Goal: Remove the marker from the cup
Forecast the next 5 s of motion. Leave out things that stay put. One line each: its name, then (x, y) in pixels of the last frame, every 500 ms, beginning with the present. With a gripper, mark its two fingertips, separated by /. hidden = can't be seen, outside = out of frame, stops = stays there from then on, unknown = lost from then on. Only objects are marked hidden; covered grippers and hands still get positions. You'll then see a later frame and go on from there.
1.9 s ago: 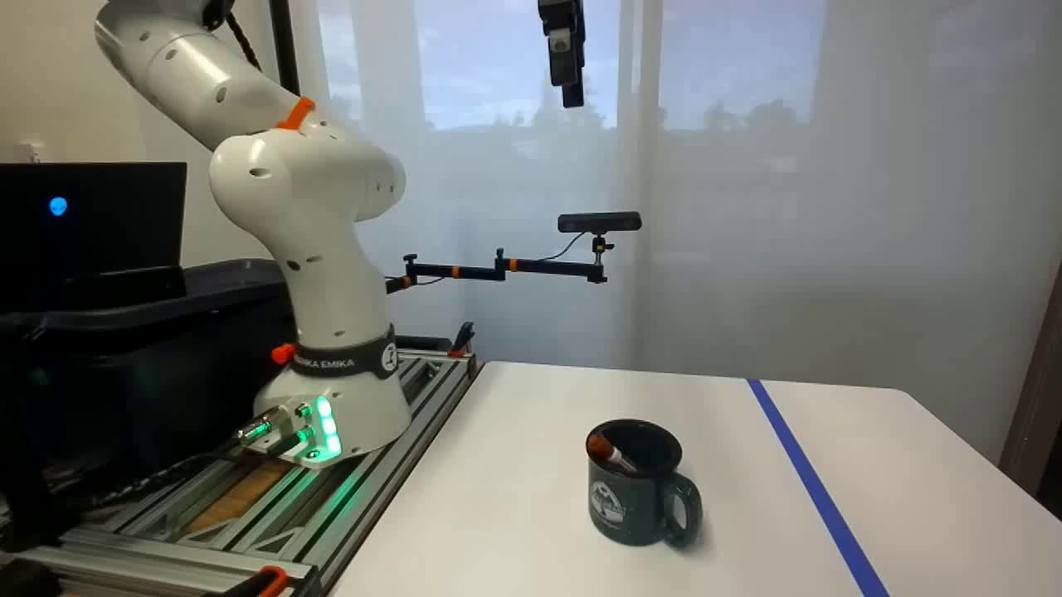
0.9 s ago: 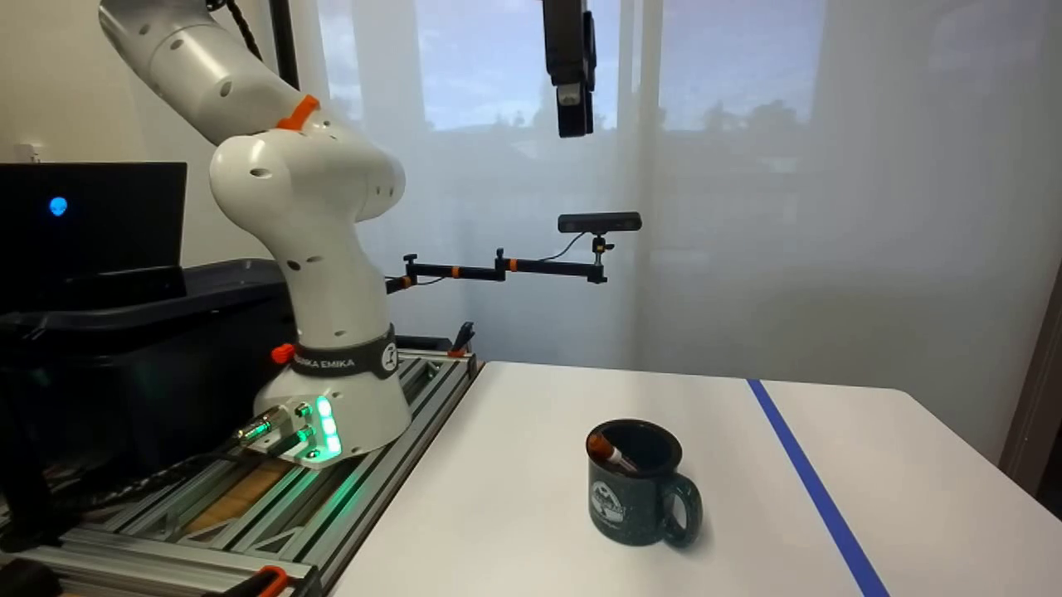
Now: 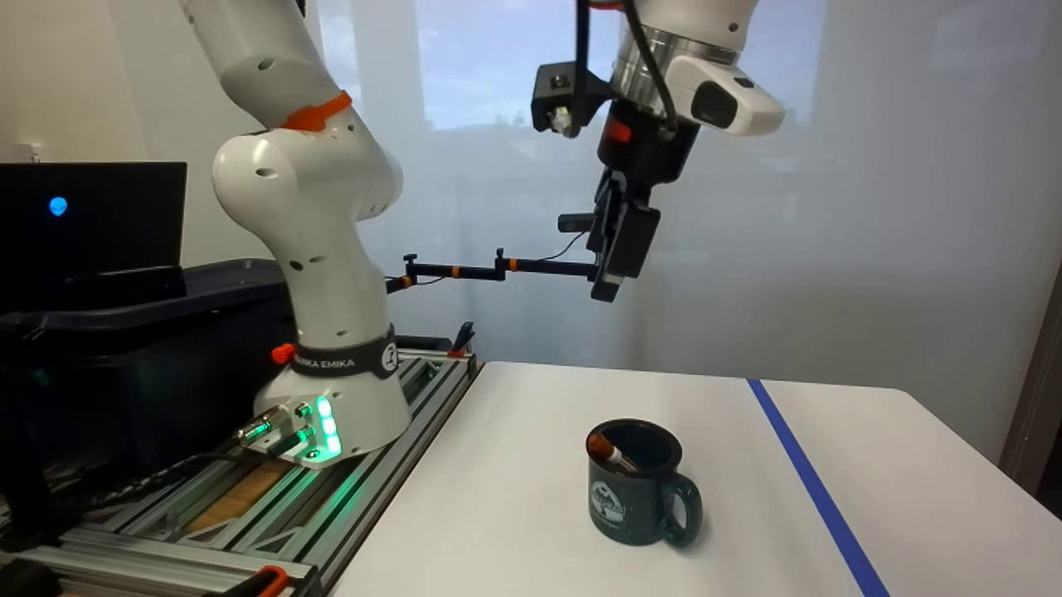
gripper: (600, 301)/(593, 255) (614, 353)/(594, 311) (617, 366)/(596, 325) (627, 400)/(603, 358) (633, 421)/(611, 379) (624, 434)/(612, 410) (623, 443)/(613, 423) (630, 454)/(619, 432) (634, 464)/(622, 441) (626, 470)/(616, 449) (621, 471)/(616, 459)

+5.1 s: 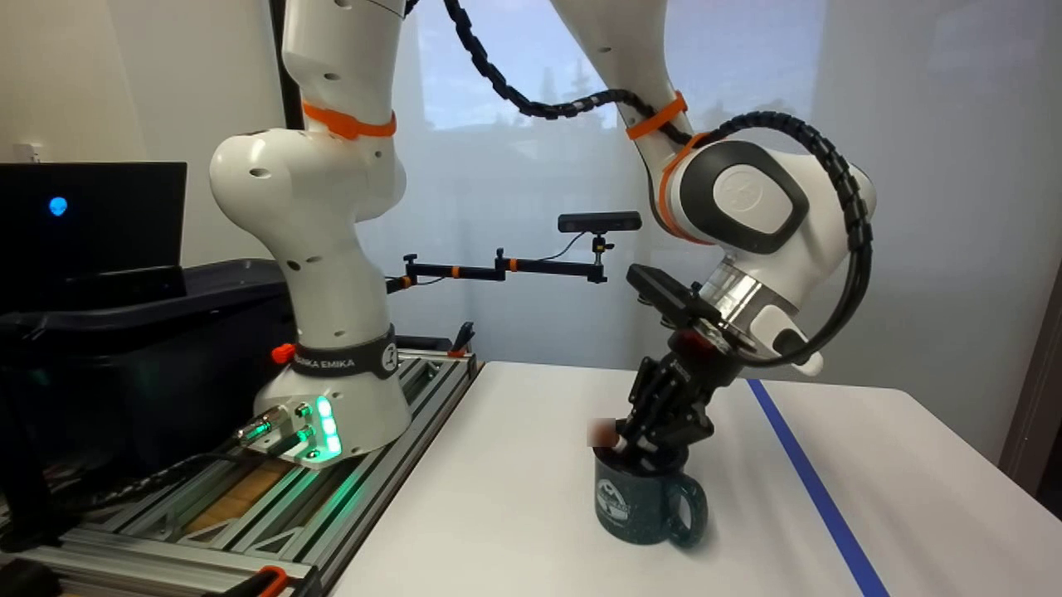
brown Expo marker: (631, 461) (608, 393) (543, 399) (516, 429) (535, 449) (549, 470) (551, 480) (552, 485) (550, 490) stops
gripper: (627, 463)/(621, 452) (599, 394)/(597, 387) (524, 397)/(531, 393) (499, 426)/(509, 422) (523, 445)/(528, 441) (538, 472)/(540, 466) (540, 478)/(542, 471) (547, 480)/(550, 458) (575, 440)/(575, 414) (585, 380)/(585, 360) (599, 347)/(601, 334)

